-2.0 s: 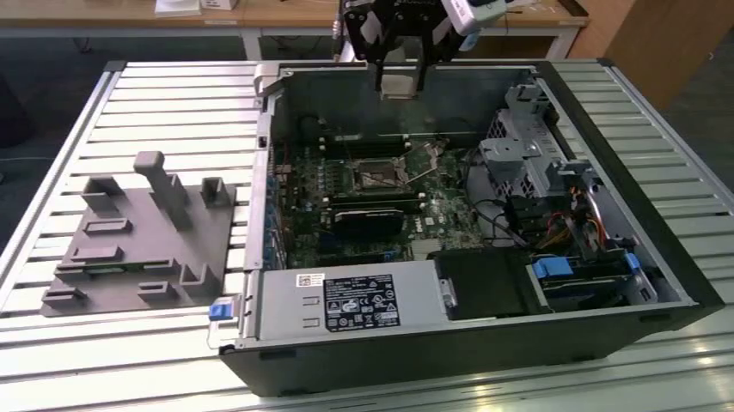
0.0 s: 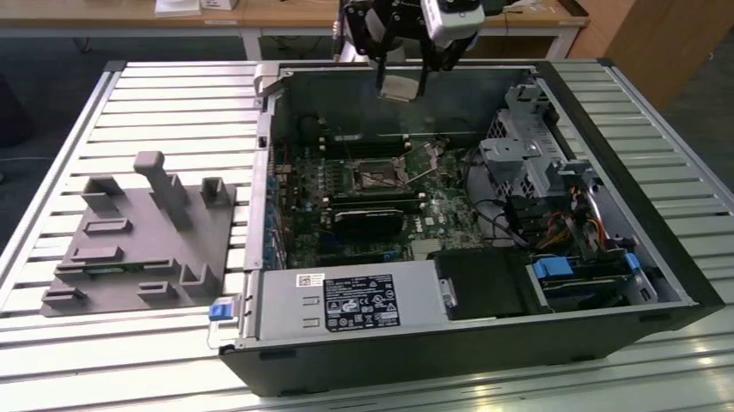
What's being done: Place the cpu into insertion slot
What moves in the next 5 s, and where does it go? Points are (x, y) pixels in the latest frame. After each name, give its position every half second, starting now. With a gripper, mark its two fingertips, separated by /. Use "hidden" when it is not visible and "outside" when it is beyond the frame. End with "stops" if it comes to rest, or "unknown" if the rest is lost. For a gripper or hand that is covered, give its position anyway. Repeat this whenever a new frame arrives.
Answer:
gripper: (418, 91)/(383, 85) (418, 93)/(385, 85) (419, 96)/(386, 86) (420, 98)/(387, 88) (420, 101)/(388, 89) (420, 102)/(389, 90) (420, 103)/(390, 90) (420, 105)/(391, 91) stops

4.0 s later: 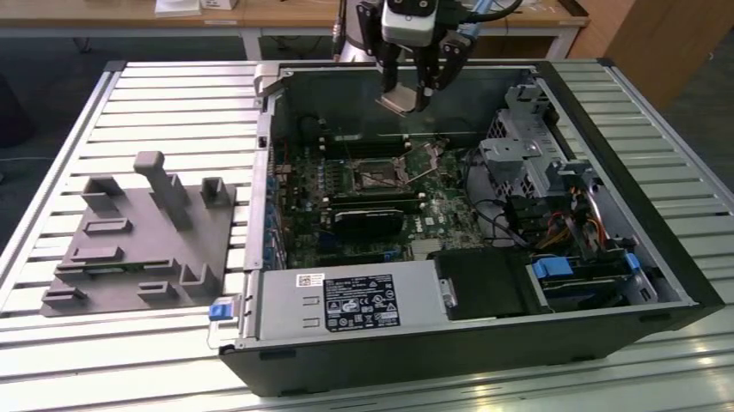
gripper: (419, 107)/(391, 92) (418, 109)/(392, 93) (418, 111)/(392, 94) (417, 113)/(393, 96) (417, 115)/(394, 97) (416, 117)/(394, 99) (415, 118)/(395, 99) (413, 119)/(395, 100) (412, 120)/(396, 100) stops

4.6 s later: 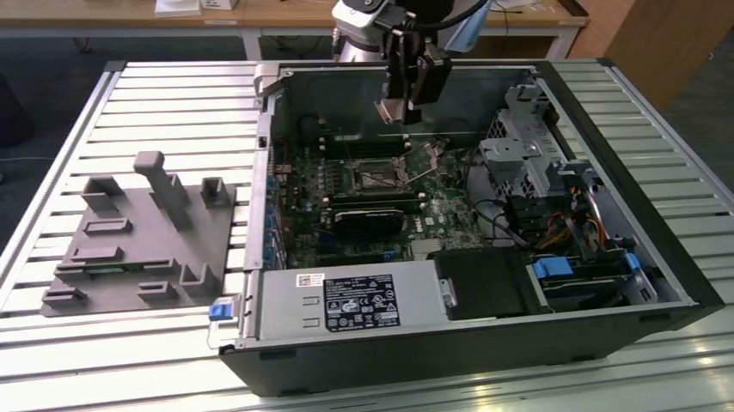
square silver CPU chip: (397, 110) (397, 112) (397, 114) (398, 116) (398, 117) (397, 120) (396, 122) (394, 123) stops
gripper: (409, 122)/(397, 101) (409, 123)/(397, 103) (414, 124)/(402, 105) (412, 128)/(402, 108) (410, 130)/(401, 110) (409, 132)/(400, 112) (408, 133)/(399, 113) (405, 134)/(396, 114) stops

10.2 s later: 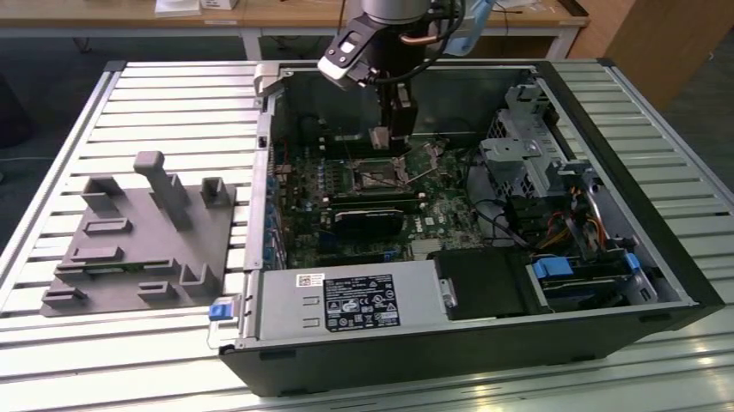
square silver CPU chip: (388, 137) (388, 139) (387, 140) (387, 141) (387, 142) (387, 144) (387, 146) (387, 147) (385, 149) (384, 152) (382, 155)
gripper: (395, 149)/(389, 130) (395, 150)/(389, 131) (395, 151)/(388, 132) (394, 152)/(388, 133) (394, 154)/(388, 135) (394, 156)/(388, 137) (394, 157)/(388, 138) (395, 159)/(389, 140) (393, 161)/(387, 143) (391, 164)/(385, 145) (390, 167)/(384, 148)

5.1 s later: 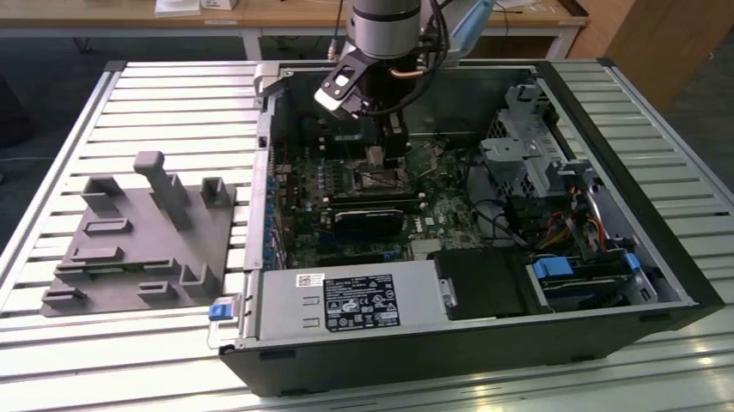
square silver CPU chip: (382, 156) (380, 158) (380, 160) (380, 162) (380, 163) (378, 165) (377, 167) stops
gripper: (389, 167)/(384, 148) (388, 169)/(383, 150) (386, 171)/(381, 152) (386, 173)/(381, 154) (385, 175)/(380, 156) (384, 178)/(379, 159) (383, 179)/(379, 161) stops

